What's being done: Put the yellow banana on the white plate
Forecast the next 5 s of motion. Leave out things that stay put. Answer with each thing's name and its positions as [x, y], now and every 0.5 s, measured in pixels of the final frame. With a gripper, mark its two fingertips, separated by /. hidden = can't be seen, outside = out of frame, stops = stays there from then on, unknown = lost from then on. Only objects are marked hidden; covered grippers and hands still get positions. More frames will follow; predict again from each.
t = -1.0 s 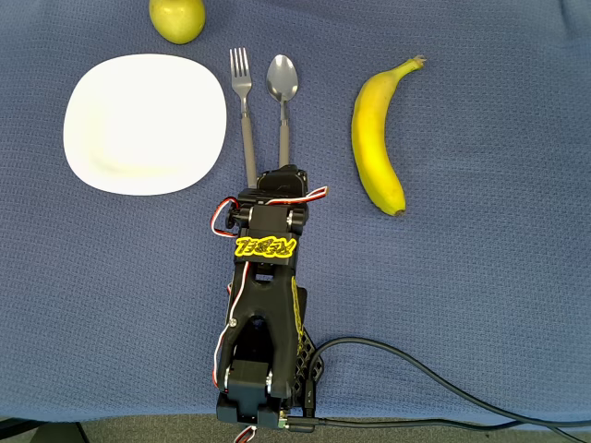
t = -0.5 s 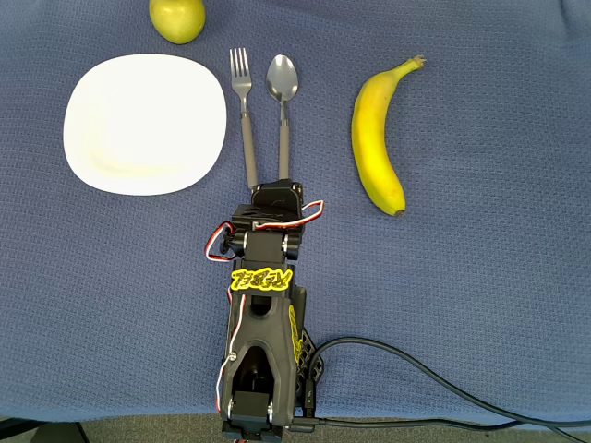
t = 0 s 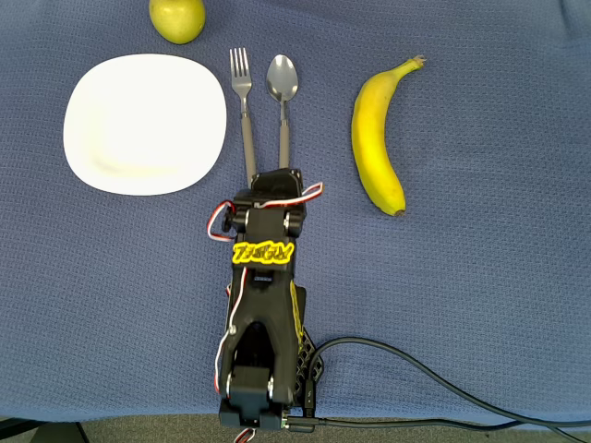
yellow banana: [375, 137] [375, 137] [375, 137] [375, 137] [375, 137] [375, 136] [375, 136] [367, 136] [326, 136] [256, 137] [208, 138]
black robot gripper: [273, 202]/[274, 194] [277, 171]/[291, 144] [286, 147]/[329, 122] [296, 124]/[363, 106] [339, 120]/[401, 126] [352, 130]/[409, 142] [354, 131]/[397, 142] [347, 130]/[379, 138] [307, 130]/[341, 134] [237, 135]/[271, 131] [190, 138]/[223, 127]

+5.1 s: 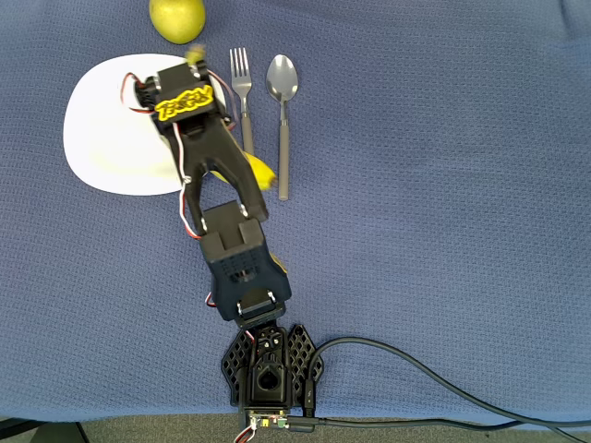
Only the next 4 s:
yellow banana: [199, 138] [172, 134] [158, 133] [154, 133] stops
black robot gripper: [182, 138]/[214, 126] [154, 138]/[184, 122] [140, 140]/[168, 121] [136, 142]/[166, 121] [132, 143]/[166, 120] [133, 147]/[169, 122] [188, 176]/[210, 159] [242, 206]/[251, 195] [272, 221]/[272, 214]

